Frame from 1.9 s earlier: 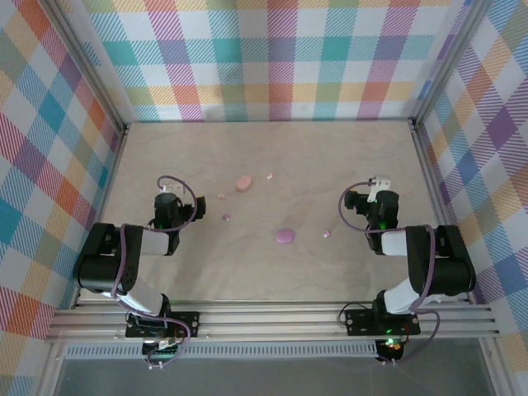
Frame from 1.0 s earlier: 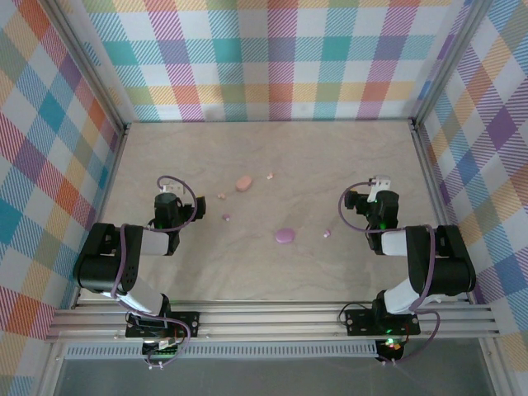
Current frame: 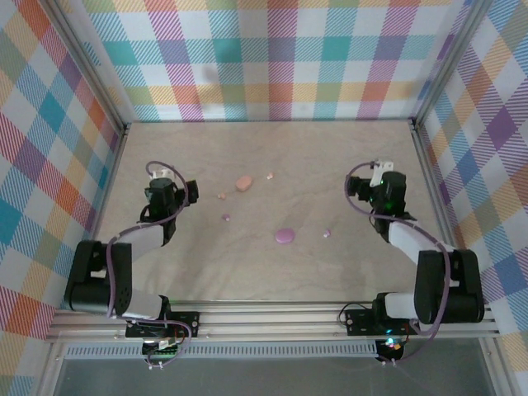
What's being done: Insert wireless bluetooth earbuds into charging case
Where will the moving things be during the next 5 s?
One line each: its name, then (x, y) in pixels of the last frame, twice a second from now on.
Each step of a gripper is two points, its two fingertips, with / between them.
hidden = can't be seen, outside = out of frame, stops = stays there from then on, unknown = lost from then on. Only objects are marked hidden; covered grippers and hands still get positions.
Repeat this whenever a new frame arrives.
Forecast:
purple charging case: (285, 236) (285, 236) (285, 236) (285, 236) (284, 236) (283, 237) (282, 233) (280, 227) (278, 220) stops
robot's left gripper: (161, 185)/(189, 182) (203, 183)/(229, 190) (237, 217)/(256, 236) (239, 218)/(256, 239) (237, 213)/(254, 235) (236, 215)/(252, 236) (233, 216)/(248, 239) (247, 205)/(258, 230) (263, 205)/(269, 229) (273, 211)/(276, 234) (277, 212)/(279, 232)
robot's right gripper: (353, 174)/(381, 175) (300, 197)/(318, 176) (291, 242)/(297, 214) (288, 242)/(290, 215) (286, 242)/(286, 218) (286, 244)/(285, 227) (286, 242)/(286, 231) (276, 224)/(276, 213) (280, 226)/(281, 214) (283, 228)/(283, 216) (284, 229)/(284, 217)

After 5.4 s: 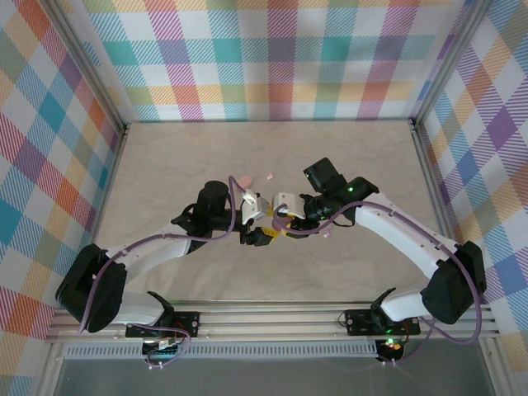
purple charging case: (280, 221) (280, 219) (278, 217) (275, 216) (272, 215) (270, 215) stops
robot's left gripper: (278, 214)/(280, 233) (280, 219)/(281, 229) (277, 216)/(278, 226) (269, 214)/(271, 224) (268, 213)/(271, 222) (266, 214)/(269, 223) (265, 213)/(268, 222) (264, 218)/(267, 227) (265, 217)/(269, 224) (264, 213)/(267, 219) (263, 212)/(267, 218)
robot's right gripper: (284, 229)/(284, 217) (283, 227)/(283, 215) (284, 224)/(286, 202) (280, 217)/(284, 194) (274, 222)/(277, 198) (272, 219)/(276, 196) (271, 216)/(276, 194) (273, 202)/(280, 181) (273, 201)/(282, 179) (298, 177)/(316, 170) (329, 207)/(338, 211)

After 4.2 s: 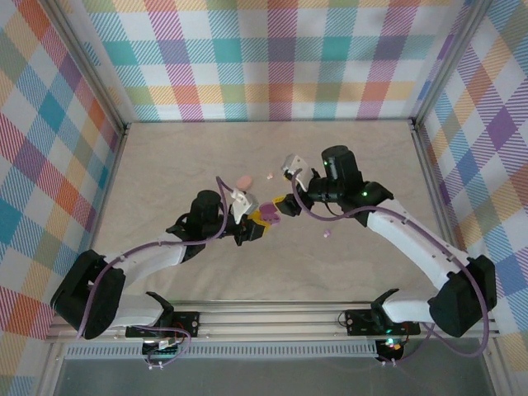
purple earbud: (327, 233) (326, 234) (326, 234) (326, 234) (322, 234) (318, 234) stops
robot's right gripper: (274, 196)/(285, 175) (322, 182)/(336, 185) (327, 221)/(335, 225) (320, 228)/(330, 232) (313, 227)/(324, 229) (309, 229)/(320, 232) (306, 230)/(317, 235) (314, 224)/(323, 229) (316, 227)/(325, 229) (315, 230)/(324, 231) (314, 232)/(322, 232)

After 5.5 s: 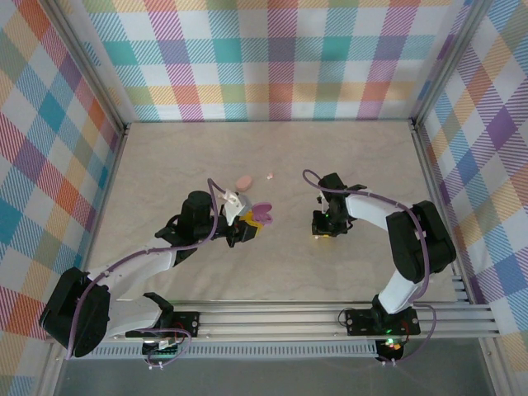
purple charging case: (262, 215) (262, 213) (263, 212) (263, 211) (263, 211) (262, 212) (262, 212) (262, 212) (262, 212) (262, 209) (262, 204)
purple earbud: (317, 236) (318, 227) (297, 218) (276, 209) (274, 212) (270, 215) (268, 215) hidden hidden hidden (268, 209)
robot's right gripper: (316, 232)/(321, 232) (319, 222)/(322, 222) (313, 191)/(316, 190) (279, 201)/(281, 200) (274, 203)/(276, 201) (272, 208)/(274, 207) (271, 209)/(272, 207) (269, 210)/(271, 208) (266, 212)/(271, 207) (265, 209)/(272, 204) (271, 192)/(277, 187)

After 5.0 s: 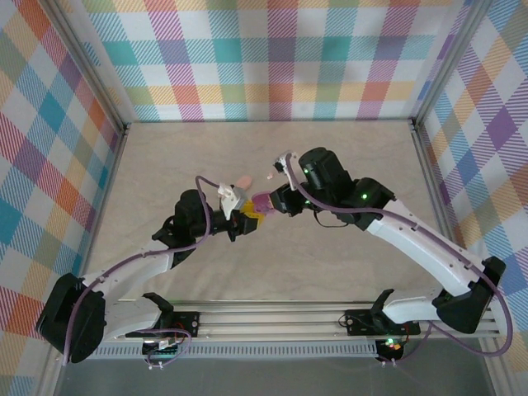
purple charging case: (262, 204) (259, 200) (254, 199) (233, 205) (214, 217) (208, 223) (207, 224) (206, 224) (205, 224) (205, 224) (221, 217)
purple earbud: (268, 209) (264, 205) (260, 203) (240, 206) (221, 217) (215, 223) (214, 224) (213, 224) (212, 224) (212, 224) (227, 218)
robot's left gripper: (260, 208)/(264, 215) (257, 204)/(261, 212) (253, 203)/(258, 210) (231, 208)/(237, 215) (208, 222)/(215, 228) (205, 229)/(212, 236) (203, 230)/(211, 236) (203, 230)/(210, 236) (202, 230)/(209, 236) (202, 230)/(209, 236) (213, 224)/(220, 230)
robot's right gripper: (271, 191)/(277, 187) (265, 198)/(269, 195) (263, 200)/(267, 198) (272, 182)/(278, 181) (246, 197)/(252, 197) (219, 207)/(227, 204) (217, 214)/(225, 210) (216, 219)/(225, 214) (219, 217)/(224, 214) (224, 217)/(228, 214) (257, 209)/(262, 207)

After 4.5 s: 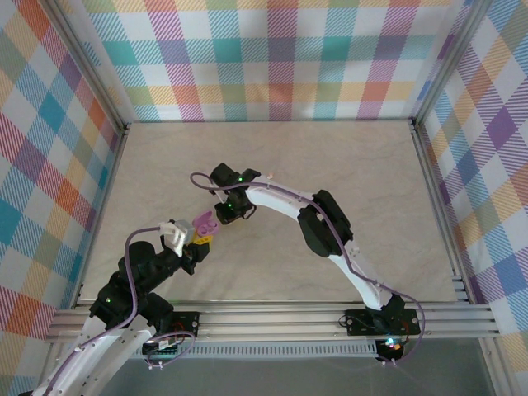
purple charging case: (205, 224) (221, 217) (236, 210) (243, 207) (244, 208) (247, 209) (248, 209) (248, 208) (249, 208) (250, 206) (265, 200)
purple earbud: (212, 224) (227, 218) (242, 212) (249, 210) (251, 211) (253, 212) (254, 211) (255, 211) (256, 210) (257, 209) (271, 204)
robot's left gripper: (202, 230)/(209, 236) (213, 224)/(220, 230) (234, 215)/(240, 221) (240, 212)/(246, 218) (241, 212)/(247, 219) (244, 212)/(249, 218) (246, 212)/(251, 218) (246, 211)/(251, 218) (246, 211)/(251, 218) (247, 210)/(252, 217) (262, 204)/(267, 212)
robot's right gripper: (223, 217)/(228, 214) (256, 209)/(261, 207) (308, 207)/(315, 208) (304, 204)/(315, 207) (308, 201)/(318, 202) (308, 203)/(317, 201) (309, 208)/(317, 206) (309, 210)/(317, 208) (309, 207)/(315, 206) (311, 202)/(317, 202) (322, 184)/(327, 184)

